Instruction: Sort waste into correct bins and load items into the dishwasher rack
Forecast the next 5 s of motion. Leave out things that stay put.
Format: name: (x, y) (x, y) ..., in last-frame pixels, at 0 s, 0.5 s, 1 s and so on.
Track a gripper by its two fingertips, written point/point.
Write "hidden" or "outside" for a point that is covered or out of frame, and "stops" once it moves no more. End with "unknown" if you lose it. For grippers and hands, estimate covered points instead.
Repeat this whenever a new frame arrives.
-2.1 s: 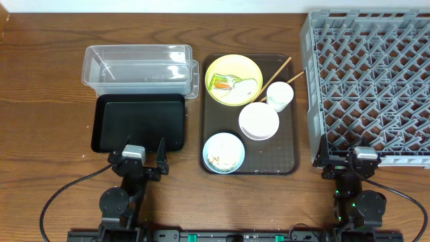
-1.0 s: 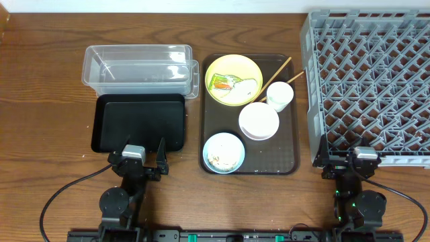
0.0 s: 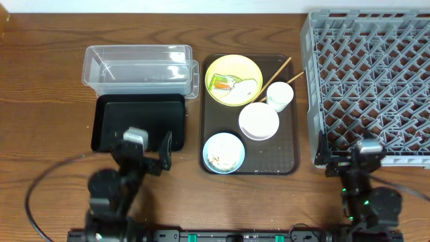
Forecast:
green and orange wrapper: (224, 83) (224, 83) (224, 83) hidden hidden hidden (174, 68) (140, 78) stops
crumpled white napkin: (242, 89) (242, 89) (242, 89) (242, 89) (239, 88) (236, 85) hidden (152, 77) stops
robot's left gripper: (136, 127)/(168, 133) (167, 78)/(198, 88) (219, 67)/(242, 82) (224, 80)/(243, 97) (231, 86)/(236, 91) (230, 86)/(231, 86) (181, 44)/(182, 44) (143, 68)/(159, 76) (177, 51)/(199, 65) (244, 77)/(261, 81) (257, 90)/(271, 93)
robot's right gripper: (321, 132)/(361, 129) (313, 104)/(351, 96) (296, 112)/(326, 101) (296, 114)/(326, 104) (296, 115)/(326, 104) (296, 114)/(327, 104) (296, 114)/(327, 104) (296, 113)/(327, 102) (296, 112)/(327, 101) (314, 105)/(344, 102) (335, 110)/(369, 113)

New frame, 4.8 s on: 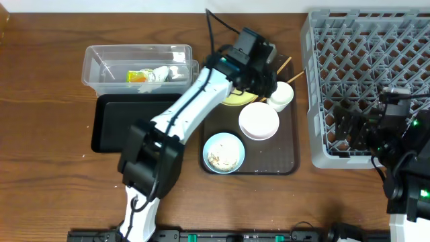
white cup: (279, 96) (278, 96) (265, 88) (243, 73) (251, 69) (256, 71) (256, 69) (312, 77) (357, 110) (352, 137) (341, 140)
robot's left gripper: (257, 82)/(275, 86) (258, 90)/(267, 92) (269, 90)/(270, 90) (231, 75)/(232, 75) (237, 67)/(237, 67) (244, 68)/(244, 68) (243, 70)/(246, 67) (206, 51)/(210, 47) (202, 66)/(212, 63) (200, 69)/(212, 67) (200, 69)/(212, 67)
robot's right gripper: (335, 107)/(369, 110) (335, 111)/(369, 113) (335, 111)/(369, 113) (325, 92)/(353, 88) (287, 87)/(296, 67) (260, 88)/(269, 67) (259, 83)/(266, 69) (315, 83)/(325, 87) (359, 117)/(379, 126) (350, 132)/(369, 139) (339, 132)/(363, 140)

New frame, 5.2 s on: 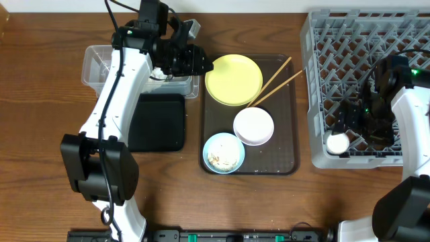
light blue bowl: (224, 153) (224, 153) (224, 153) (224, 153) (223, 153) (221, 152) (209, 127) (176, 111) (150, 112) stops
rice food scraps: (223, 155) (223, 155) (223, 155) (223, 155) hidden hidden hidden hidden (141, 128) (139, 136) (141, 134)
robot's left gripper: (200, 69)/(212, 67) (189, 79)/(203, 78) (220, 133)/(232, 136) (233, 161)/(243, 169) (229, 164)/(238, 174) (233, 168)/(234, 169) (234, 144)/(234, 144) (178, 108)/(179, 108) (149, 110)/(149, 110) (141, 109)/(141, 109) (138, 105)/(138, 105)
robot's right gripper: (334, 133)/(367, 143) (323, 91)/(356, 97) (304, 86)/(336, 89) (312, 84)/(344, 88) stops

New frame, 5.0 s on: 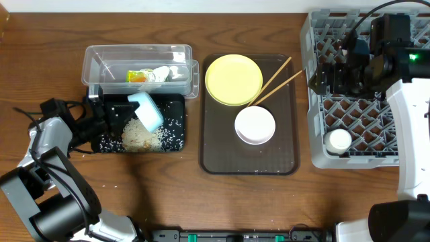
light blue bowl: (146, 112) (149, 112) (177, 118) (207, 136) (220, 153) stops
pale pink bowl: (255, 125) (255, 125) (255, 125) (255, 125) (255, 125) (255, 125) (256, 123) (277, 97) (365, 21) (365, 19) (346, 26)
robot's left gripper: (138, 105)/(138, 105) (138, 102)/(137, 102) (168, 102)/(169, 102) (228, 147)/(229, 147) (228, 155)/(240, 161) (186, 112)/(206, 113) (142, 113)/(171, 106) stops
robot's right gripper: (310, 84)/(342, 87) (310, 85)/(342, 88) (310, 84)/(342, 88) (310, 83)/(342, 86) (307, 81)/(338, 84) (268, 99)/(291, 99) (271, 129)/(279, 129) (290, 100)/(290, 100) (398, 24)/(398, 24) (380, 14)/(380, 14) (354, 23)/(354, 23)

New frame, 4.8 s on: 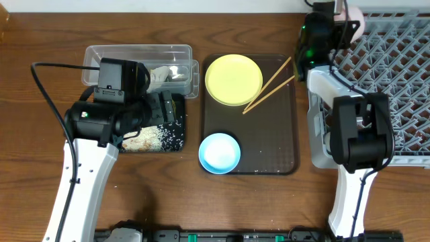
light blue bowl: (220, 153) (220, 153) (220, 153) (220, 153) (221, 152) (248, 132) (315, 84) (360, 69) (371, 69) (356, 76) (336, 96)
pale pink bowl: (349, 24) (341, 30) (336, 44) (335, 49) (335, 49) (335, 49) (335, 49) hidden hidden (335, 49) (335, 49)
robot's right gripper: (359, 22)/(359, 22) (349, 28)/(353, 26) (309, 22)/(328, 19) (283, 54)/(314, 39) (231, 123)/(255, 114) (246, 142)/(246, 142) (319, 84)/(319, 84) (399, 74)/(399, 74) (378, 71)/(378, 71) (367, 73)/(367, 73) (320, 78)/(344, 68)

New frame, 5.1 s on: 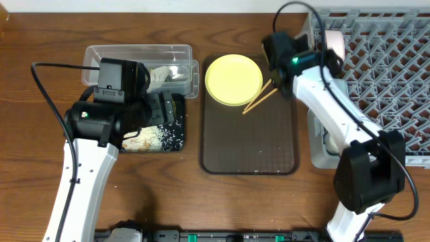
yellow plate: (234, 80) (234, 80) (232, 80) (276, 58) (353, 21) (388, 24) (374, 55) (369, 67) stops
wooden chopstick: (267, 84) (267, 84) (268, 85) (269, 86) (269, 86) (269, 86) (269, 86) (269, 86) (269, 86) (266, 85) (253, 78)
robot's right gripper: (312, 73)/(340, 61) (243, 42)/(267, 35) (248, 82)/(263, 82) (260, 80)/(260, 80) (392, 18)/(392, 18) (418, 23)/(418, 23) (404, 42)/(404, 42) (363, 54)/(403, 43) (281, 51)/(301, 54) (270, 86)/(286, 92) (270, 89)/(282, 94)

